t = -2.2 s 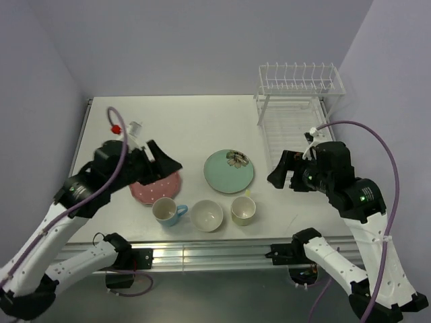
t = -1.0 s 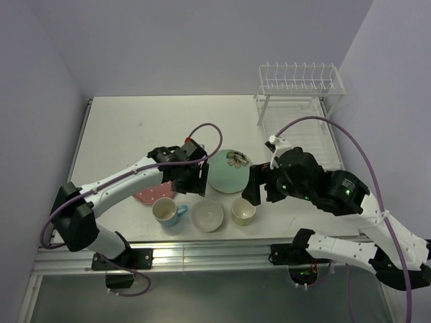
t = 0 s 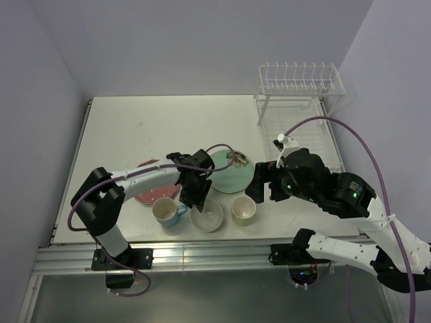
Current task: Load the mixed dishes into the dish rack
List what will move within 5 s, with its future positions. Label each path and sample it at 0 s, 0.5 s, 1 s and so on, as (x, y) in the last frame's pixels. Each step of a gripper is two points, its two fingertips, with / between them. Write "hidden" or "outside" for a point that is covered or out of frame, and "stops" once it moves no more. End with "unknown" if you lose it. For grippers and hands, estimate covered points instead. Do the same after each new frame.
beige bowl with white interior: (207, 215) (209, 212) (219, 187) (234, 158) (240, 155) (244, 154) (252, 149) (270, 142) (295, 137) (310, 138) (311, 147)
robot's left gripper: (192, 208)/(202, 210) (196, 211)/(197, 212) (213, 178)/(214, 178) (226, 160)/(227, 160) (233, 159)/(234, 159) (236, 158)/(237, 158) (250, 150)/(253, 149) (247, 146)/(261, 139) (207, 136)/(228, 132) (190, 151)/(212, 151) (184, 151)/(205, 149)
robot's right gripper: (246, 190)/(269, 185) (244, 189)/(266, 184) (241, 176)/(264, 172) (245, 168)/(265, 169) (240, 165)/(257, 166) (243, 161)/(257, 162) (252, 152)/(268, 155) (264, 146)/(281, 152) (292, 125)/(313, 133) (304, 135)/(324, 137) (304, 146)/(321, 144)

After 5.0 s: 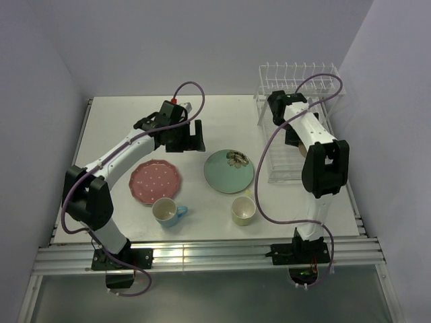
beige bowl with white interior: (311, 147) (308, 151) (306, 153) (302, 154) stops
green flower plate: (229, 171) (229, 171) (229, 171) (229, 171) (229, 171) (229, 171) (233, 172) (233, 172) (222, 170) (208, 153) (212, 133)
robot's left gripper: (183, 151)/(205, 149) (180, 154)/(201, 153) (180, 156)/(201, 154) (178, 158)/(199, 156) (185, 165)/(206, 164) (194, 172)/(212, 172) (205, 174)/(216, 174) (217, 175)/(218, 175) (198, 162)/(198, 161) (188, 153)/(189, 153) (187, 129)/(188, 129)
robot's right gripper: (303, 146)/(320, 144) (299, 152)/(315, 149) (292, 155)/(311, 150) (283, 154)/(304, 150) (270, 136)/(295, 137) (272, 122)/(296, 130) (273, 131)/(297, 139) (270, 140)/(293, 146) (254, 151)/(273, 157) (241, 152)/(257, 159) (232, 149)/(243, 158)

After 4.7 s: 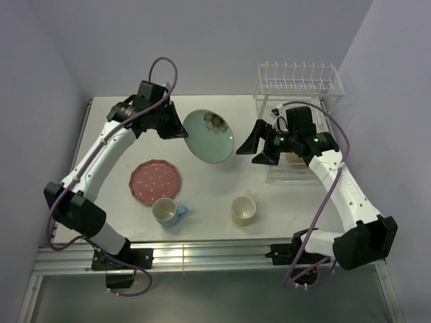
green flower plate: (208, 136) (214, 131) (225, 117) (256, 73) (283, 51) (298, 49) (308, 53) (302, 59) (298, 62) stops
robot's left gripper: (187, 135)/(187, 135) (189, 129)/(190, 129) (187, 132)/(189, 131) (164, 135)/(184, 124) (156, 162)/(178, 155) (163, 172)/(185, 167) (167, 174)/(189, 170) (168, 173)/(189, 169) (168, 173)/(190, 169) (166, 174)/(188, 169) (160, 182)/(182, 176)
robot's right gripper: (237, 152)/(252, 161) (229, 143)/(238, 152) (229, 136)/(229, 136) (247, 98)/(249, 98) (303, 61)/(307, 61) (309, 59)/(313, 58) (321, 64)/(325, 64) (314, 69)/(317, 69) (308, 72)/(311, 72) (301, 72)/(304, 72) (293, 69)/(318, 71)

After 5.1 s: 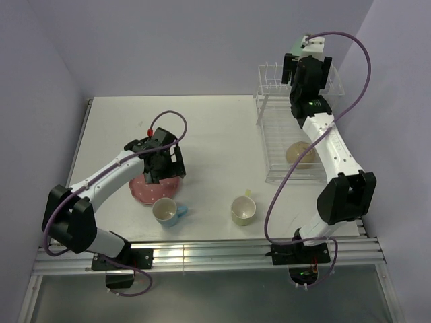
pink polka-dot plate: (155, 182) (155, 182) (155, 182) (153, 180) (148, 175) (165, 166) (195, 166) (202, 165) (205, 163) (215, 168) (215, 154)
robot's left gripper: (159, 182)/(182, 176) (153, 182)/(175, 178) (159, 169)/(180, 167) (163, 171)/(183, 168) (169, 172)/(169, 172) (183, 153)/(183, 153) (199, 148)/(199, 147) (204, 143)/(204, 143) (204, 141)/(204, 141) (202, 142)/(212, 120) (173, 129)/(188, 110)
robot's right gripper: (294, 69)/(319, 71) (278, 70)/(306, 74) (264, 120)/(290, 118) (288, 136)/(316, 136) (272, 139)/(298, 137) (234, 154)/(256, 150) (210, 161)/(230, 155) (195, 169)/(214, 161) (204, 159)/(211, 157) (215, 166)/(221, 163) (219, 147)/(224, 146)

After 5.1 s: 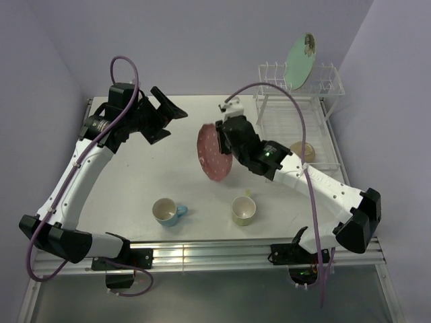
pink polka-dot plate: (215, 152) hidden hidden hidden hidden hidden hidden hidden hidden (279, 63) hidden
robot's left gripper: (170, 132)/(186, 114) (157, 159)/(177, 146) (153, 173)/(174, 163) (151, 182)/(173, 173) (152, 182)/(174, 174) (150, 182)/(172, 174) (146, 187)/(169, 178) (139, 196)/(162, 186) (135, 208)/(159, 197) (136, 211)/(160, 201) (146, 215)/(163, 208)
robot's right gripper: (219, 137)/(225, 135) (240, 64)/(247, 63) (276, 26)/(283, 26) (293, 25)/(300, 25) (284, 39)/(290, 38) (279, 46)/(285, 45) (277, 50)/(283, 48) (271, 49)/(289, 46) (269, 52)/(294, 50) (270, 49)/(297, 47) (234, 70)/(263, 67)

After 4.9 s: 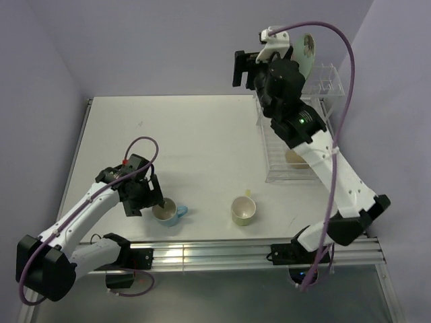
blue mug: (168, 212) (171, 194) (182, 152) (195, 148) (201, 150) (205, 148) (205, 160) (205, 164) (206, 164) (209, 162) (209, 161)
robot's left gripper: (142, 214)/(162, 206) (160, 208)/(161, 207) (173, 152)/(174, 151) (185, 141)/(186, 142) (191, 144)/(192, 145) (198, 141)/(199, 142) (197, 151)/(198, 153) (198, 155)/(198, 156) (199, 153)/(200, 155) (202, 152)/(203, 154) (203, 151)/(203, 152)
robot's right gripper: (238, 62)/(268, 59) (231, 126)/(255, 124) (220, 162)/(225, 179) (220, 136)/(216, 158) (213, 140)/(211, 159) (206, 151)/(205, 166) (209, 153)/(208, 179) (212, 148)/(207, 173) (212, 146)/(207, 171) (211, 147)/(206, 172) (210, 149)/(206, 171)

